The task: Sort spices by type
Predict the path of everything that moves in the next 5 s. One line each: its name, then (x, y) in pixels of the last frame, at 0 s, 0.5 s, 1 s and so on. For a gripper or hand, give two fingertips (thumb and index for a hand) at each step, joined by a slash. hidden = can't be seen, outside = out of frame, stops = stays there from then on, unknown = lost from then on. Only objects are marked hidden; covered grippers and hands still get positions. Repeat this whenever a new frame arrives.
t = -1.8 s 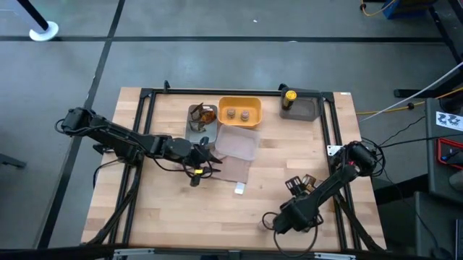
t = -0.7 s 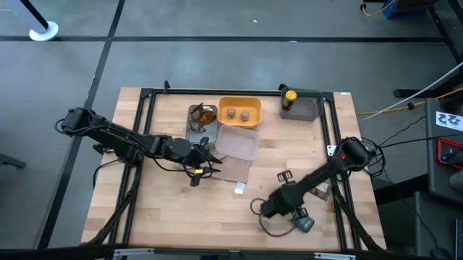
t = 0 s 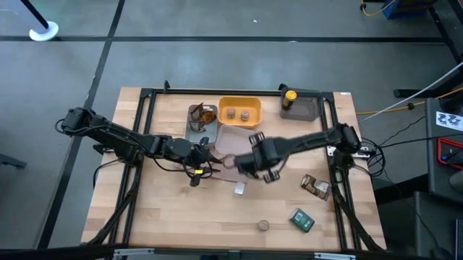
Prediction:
pink cloth: (226, 165) (226, 165) (226, 165) (226, 165) (226, 165) (226, 164) (225, 163) (224, 163) (224, 163) (220, 163) (216, 163)
robot's left gripper: (222, 164)/(221, 171) (222, 164)/(221, 171) (221, 164)/(220, 171) (220, 169)/(219, 175) (220, 171)/(218, 177) (220, 171)/(218, 177) (220, 171)/(218, 177) (215, 168)/(213, 175) (214, 168)/(212, 175) (206, 164)/(204, 171) (198, 156)/(196, 163)
robot's right gripper: (262, 160)/(260, 154) (247, 142)/(246, 136) (248, 139)/(247, 134) (245, 140)/(244, 134) (245, 141)/(243, 134) (244, 138)/(243, 132) (242, 137)/(241, 131) (243, 138)/(242, 128) (250, 139)/(248, 128) (255, 147)/(254, 136) (264, 188)/(262, 175)

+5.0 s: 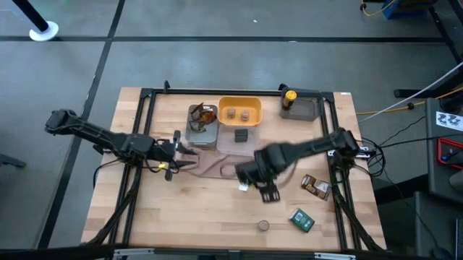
robot's right gripper: (264, 188)/(262, 175) (264, 225)/(261, 210) (265, 242)/(262, 227) (266, 235)/(263, 221) (267, 233)/(264, 219) (264, 232)/(261, 219) (258, 226)/(256, 217) (253, 209)/(251, 200) (248, 171)/(245, 162) (246, 129)/(244, 121) (248, 106)/(248, 98)

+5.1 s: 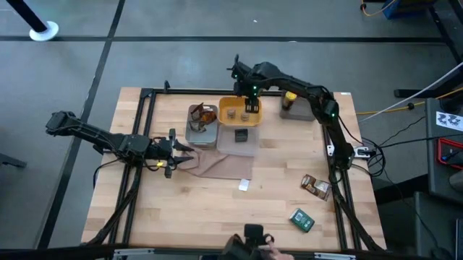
human hand: (259, 247)/(270, 240) (263, 243)/(268, 235) (263, 243)/(268, 234) (262, 242)/(266, 233) (257, 238)/(266, 229) (258, 240)/(268, 232) (267, 253)/(274, 246) outside outside outside outside
robot's right gripper: (249, 103)/(250, 96) (249, 105)/(249, 98) (249, 110)/(250, 103) (249, 110)/(249, 103) (246, 108)/(247, 98) (247, 107)/(249, 96) (252, 111)/(254, 100) (252, 130)/(252, 118) (256, 159)/(256, 145) (280, 199)/(284, 184) (292, 230)/(299, 217)

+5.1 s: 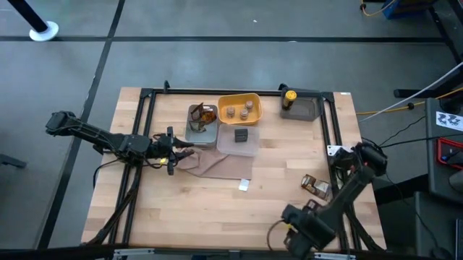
robot's left gripper: (194, 146)/(194, 152) (194, 147)/(194, 153) (194, 147)/(194, 153) (194, 147)/(194, 153) (192, 149)/(193, 155) (189, 150)/(189, 156) (183, 141)/(183, 147) (182, 143)/(182, 149) (182, 152)/(180, 158) stops
robot's right gripper: (293, 231)/(301, 218) (298, 227)/(309, 217) (298, 227)/(309, 217) (300, 229)/(310, 218) (296, 222)/(304, 210) (296, 218)/(304, 206) (297, 218)/(304, 205) (296, 219)/(304, 206) (293, 222)/(300, 209) (293, 222)/(301, 209) (297, 226)/(307, 213)

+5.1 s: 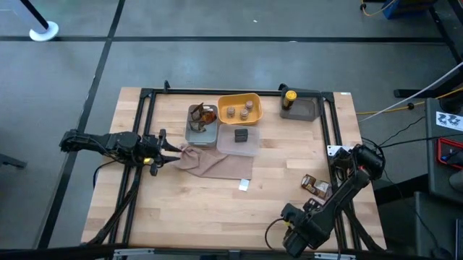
robot's right gripper: (295, 230)/(306, 214) (295, 228)/(306, 213) (295, 229)/(305, 214) (295, 229)/(305, 214) (288, 231)/(298, 216) (291, 230)/(301, 216) (286, 226)/(294, 215) (273, 213)/(281, 203) (253, 202)/(260, 192) (236, 196)/(242, 186) (216, 186)/(221, 177)

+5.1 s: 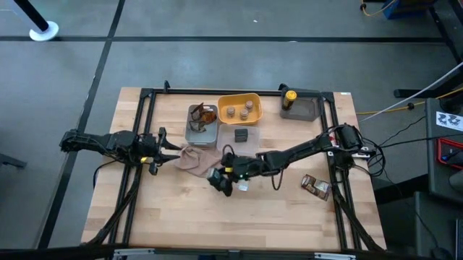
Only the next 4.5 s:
green spice tin: (216, 178) (209, 154) (203, 130) (202, 117) (202, 110) (205, 105) (209, 100) stops
robot's left gripper: (181, 150)/(180, 156) (180, 147)/(179, 154) (177, 135)/(177, 146) (184, 128)/(188, 141) (196, 124)/(202, 137) (199, 113)/(206, 126) (203, 104)/(210, 117) (206, 99)/(214, 111) (206, 99)/(214, 112) (207, 100)/(212, 108)
robot's right gripper: (211, 183)/(215, 174) (199, 157)/(201, 148) (199, 132)/(202, 125) (197, 116)/(201, 108) (197, 113)/(202, 104) (199, 109)/(203, 101) (205, 98)/(210, 92) (208, 94)/(213, 88) (205, 99)/(209, 92) (205, 98)/(210, 92)

